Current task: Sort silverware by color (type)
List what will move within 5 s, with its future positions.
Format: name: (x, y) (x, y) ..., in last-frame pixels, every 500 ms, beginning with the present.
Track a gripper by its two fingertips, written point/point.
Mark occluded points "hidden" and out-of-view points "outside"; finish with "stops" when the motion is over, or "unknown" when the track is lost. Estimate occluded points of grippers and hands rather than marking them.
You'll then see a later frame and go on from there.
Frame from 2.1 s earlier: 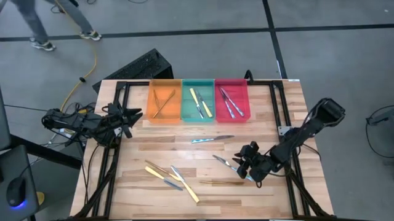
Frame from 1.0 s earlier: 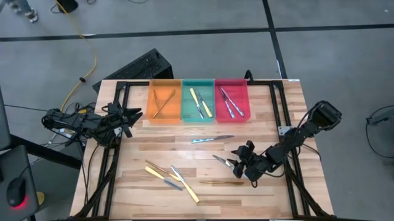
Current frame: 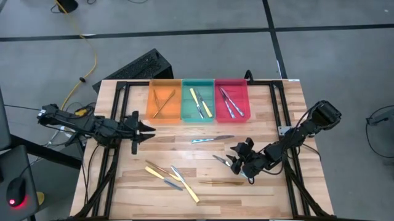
robot's left gripper: (156, 130)/(156, 134) (159, 138)/(159, 143) (162, 138)/(161, 146) (163, 143)/(162, 151) (164, 147)/(163, 155) (163, 149)/(161, 157) (165, 147)/(163, 155) (165, 144)/(164, 152) (165, 143)/(164, 151) (165, 141)/(165, 150) (168, 133)/(168, 142)
robot's right gripper: (226, 156)/(230, 148) (226, 155)/(230, 148) (226, 155)/(230, 148) (226, 156)/(230, 148) (227, 159)/(230, 151) (226, 158)/(230, 150) (230, 169)/(233, 159) (236, 173)/(239, 165) (240, 172)/(243, 164) (236, 174)/(238, 165) (238, 172)/(239, 169)

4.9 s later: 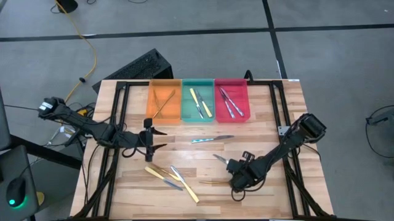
knife with blue patterned handle: (233, 167) (233, 167) (230, 161) (228, 132) (227, 108) (231, 101) (233, 96) (231, 96) (230, 99) (228, 101) (227, 103)
robot's left gripper: (167, 135)/(168, 143) (168, 132)/(169, 140) (168, 131)/(169, 140) (168, 130)/(170, 138) (168, 128)/(169, 136) (167, 127)/(169, 135) stops
robot's right gripper: (237, 173)/(240, 168) (239, 171)/(239, 170) (234, 164)/(234, 163) (227, 138)/(227, 138) (231, 110)/(231, 110) (234, 102)/(234, 101) (235, 100)/(236, 100) (233, 100)/(233, 100) (232, 103)/(233, 102) (231, 106)/(232, 105) (229, 105)/(231, 103)

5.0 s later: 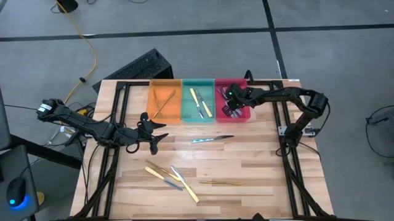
robot's left gripper: (166, 125)/(169, 133) (166, 125)/(169, 133) (166, 126)/(169, 133) (166, 126)/(169, 133) (167, 129)/(170, 136) (168, 152)/(164, 160) (178, 163)/(173, 170) (185, 182)/(178, 187) (189, 178)/(182, 182) (187, 181)/(180, 185) (190, 176)/(184, 181)
robot's right gripper: (229, 105)/(231, 103) (225, 102)/(229, 99) (212, 118)/(215, 113) (200, 145)/(202, 140) (202, 164)/(204, 158) (208, 201)/(209, 196) (205, 199)/(206, 194) stops

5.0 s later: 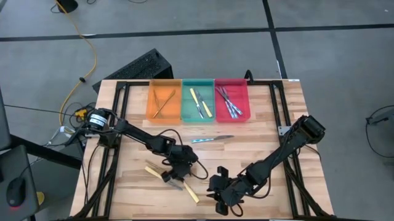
knife with cream handle: (185, 184) (185, 184) (185, 184) (186, 183) (189, 166) (188, 161) stops
slim gold knife: (222, 183) (222, 183) (222, 183) (222, 183) (222, 183) (216, 180) (214, 178) stops
robot's left gripper: (190, 176)/(184, 181) (190, 182)/(184, 188) (193, 183)/(188, 190) (194, 182)/(189, 189) (199, 161)/(197, 168) (192, 154)/(191, 161) (177, 154)/(177, 163) (175, 157)/(175, 166) (176, 159)/(175, 168) (175, 170)/(174, 180) (161, 176)/(159, 187)
robot's right gripper: (207, 196)/(207, 191) (208, 199)/(208, 194) (210, 200)/(209, 195) (211, 200)/(210, 194) (208, 193)/(208, 187) (205, 171)/(206, 166) (198, 159)/(199, 155) (195, 159)/(196, 154) stops

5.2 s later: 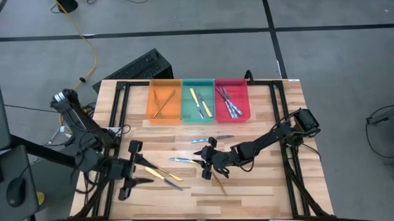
knife with cream handle: (190, 161) (190, 161) (191, 160) (192, 159) (190, 155) (184, 143) (174, 125) (172, 116) (181, 104) (187, 98) (194, 96)
robot's left gripper: (158, 169)/(155, 180) (162, 165)/(160, 175) (163, 161)/(162, 170) (164, 161)/(163, 171) (164, 161)/(163, 170) (156, 144)/(156, 148) (153, 132)/(153, 135) (152, 130)/(153, 133) (150, 126)/(151, 129) (145, 130)/(145, 134) (133, 143)/(131, 147)
robot's right gripper: (192, 160)/(194, 154) (194, 159)/(196, 153) (194, 164)/(195, 158) (196, 159)/(197, 157) (192, 159)/(193, 157) (185, 145)/(186, 143) (172, 125)/(173, 123) (172, 118)/(174, 116) (178, 106)/(179, 104) (187, 99)/(189, 97) (193, 96)/(195, 95)

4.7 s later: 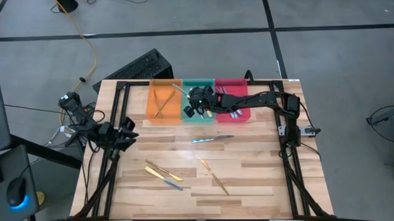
knife with cream handle: (189, 96) (197, 96) (198, 101) (197, 103) (197, 104) (197, 106) (193, 106) stops
robot's left gripper: (139, 136)/(137, 140) (133, 143)/(131, 147) (144, 144)/(142, 148) (144, 140)/(143, 144) (144, 141)/(143, 145) (144, 144)/(142, 147) (144, 144)/(143, 147) (144, 144)/(143, 147) (145, 144)/(143, 148) (145, 144)/(143, 148) (145, 141)/(144, 145)
robot's right gripper: (188, 98)/(190, 97) (196, 97)/(198, 96) (199, 100)/(201, 98) (201, 99)/(203, 98) (200, 101)/(202, 99) (199, 103)/(201, 102) (197, 104)/(201, 101) (188, 97)/(193, 93) (178, 99)/(181, 94) (168, 123)/(171, 117) (180, 135)/(181, 129)

